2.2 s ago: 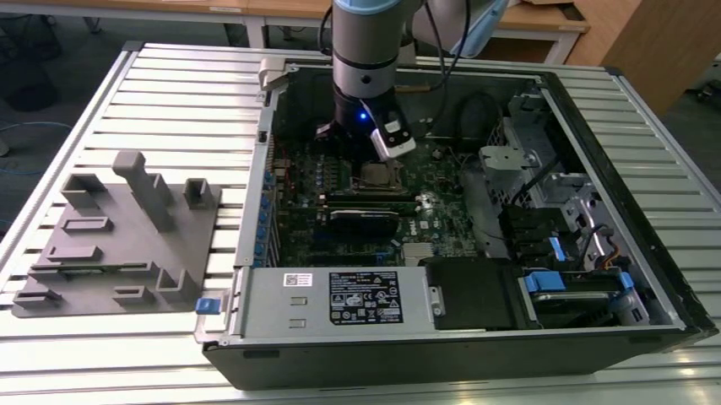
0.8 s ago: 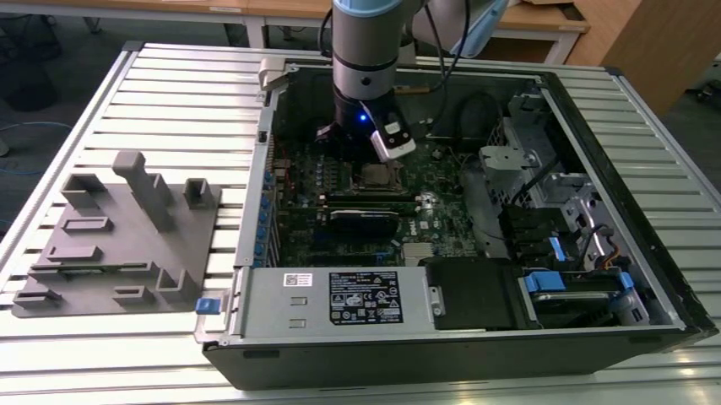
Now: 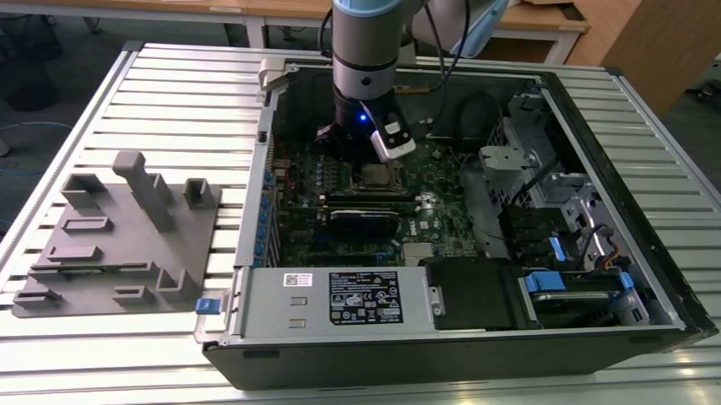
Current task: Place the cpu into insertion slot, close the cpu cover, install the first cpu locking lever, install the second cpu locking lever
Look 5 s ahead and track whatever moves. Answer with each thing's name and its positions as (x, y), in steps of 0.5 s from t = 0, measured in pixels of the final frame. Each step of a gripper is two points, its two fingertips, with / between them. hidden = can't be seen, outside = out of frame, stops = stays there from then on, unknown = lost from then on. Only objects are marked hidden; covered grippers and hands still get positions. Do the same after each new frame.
gripper: (359, 180)/(359, 180) (359, 179)/(359, 179) (359, 178)/(359, 178) (359, 176)/(359, 176) (360, 174)/(359, 174) (360, 170)/(360, 170) (360, 167)/(360, 167) (360, 167)/(360, 167) (365, 167)/(364, 167) (373, 166)/(373, 166) (379, 166)/(379, 166)

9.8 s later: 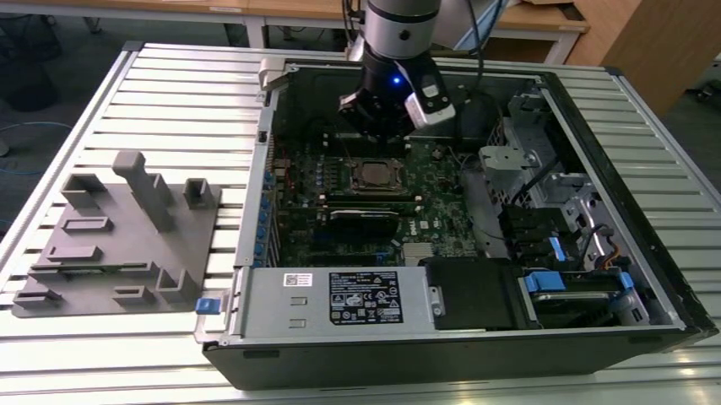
gripper: (381, 158)/(381, 158) (378, 158)/(378, 158) (372, 158)/(372, 158) (369, 158)/(368, 158) (369, 158)/(368, 158) (369, 158)/(368, 158) (366, 158)/(366, 158) (360, 159)/(359, 159) (353, 159)/(352, 159) stops

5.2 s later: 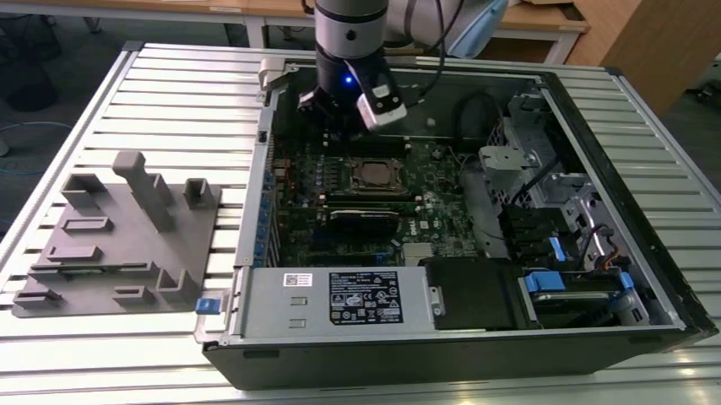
gripper: (348, 156)/(347, 156) (346, 152)/(346, 152) (340, 152)/(340, 152) (333, 150)/(333, 150) (331, 146)/(331, 146) (331, 145)/(331, 145) (331, 144)/(331, 144) (331, 142)/(331, 142) stops

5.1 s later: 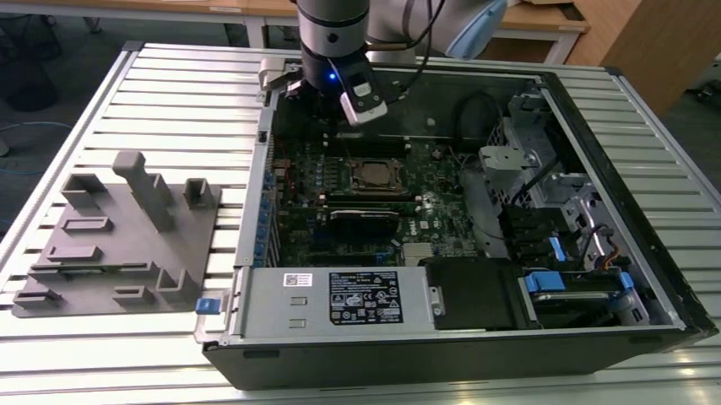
metal cpu locking lever: (344, 146) (348, 146) (352, 145) (356, 144) (366, 147) stops
gripper: (337, 139)/(336, 139) (343, 139)/(343, 139) (350, 139)/(349, 139) (355, 139)/(355, 139) (357, 139)/(356, 139) (358, 141)/(357, 141) (361, 142)/(360, 142) (367, 144)/(366, 144) stops

